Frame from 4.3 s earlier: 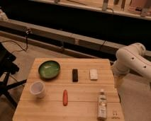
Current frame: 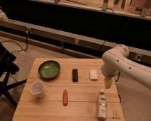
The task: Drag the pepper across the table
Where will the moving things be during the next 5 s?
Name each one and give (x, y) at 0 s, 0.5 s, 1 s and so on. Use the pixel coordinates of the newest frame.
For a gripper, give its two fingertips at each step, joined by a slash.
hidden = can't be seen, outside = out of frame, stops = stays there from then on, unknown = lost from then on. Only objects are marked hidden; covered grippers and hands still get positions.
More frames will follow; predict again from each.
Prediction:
robot's right gripper: (106, 87)/(101, 70) (104, 87)/(99, 70) (102, 87)/(97, 70) (97, 84)/(86, 70) (84, 83)/(69, 73) (84, 84)/(69, 74) (81, 85)/(65, 75) (83, 85)/(67, 76) (80, 86)/(64, 77) (77, 87)/(62, 78) (78, 87)/(63, 79)

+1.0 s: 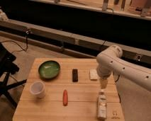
robot's right gripper: (102, 87)/(97, 70) (97, 84)/(86, 70) (84, 83)/(69, 73) (84, 84)/(69, 74) (81, 85)/(65, 75) (83, 85)/(67, 76) (80, 86)/(64, 77) (77, 87)/(62, 78) (78, 87)/(63, 79) (77, 88)/(62, 80) (75, 89)/(60, 81)

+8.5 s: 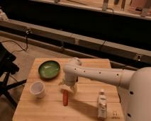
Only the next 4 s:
red pepper: (65, 98) (65, 98) (65, 98) (65, 98) (66, 98) (70, 97) (71, 97) (78, 93) (85, 89)
robot's right gripper: (73, 93)/(59, 86) (74, 97)/(60, 90) (73, 101)/(60, 93) (68, 100)/(62, 97) (66, 98)/(65, 97) (69, 97)/(68, 96) (71, 95)/(70, 95) (76, 93)/(75, 92) (84, 90)/(83, 89)

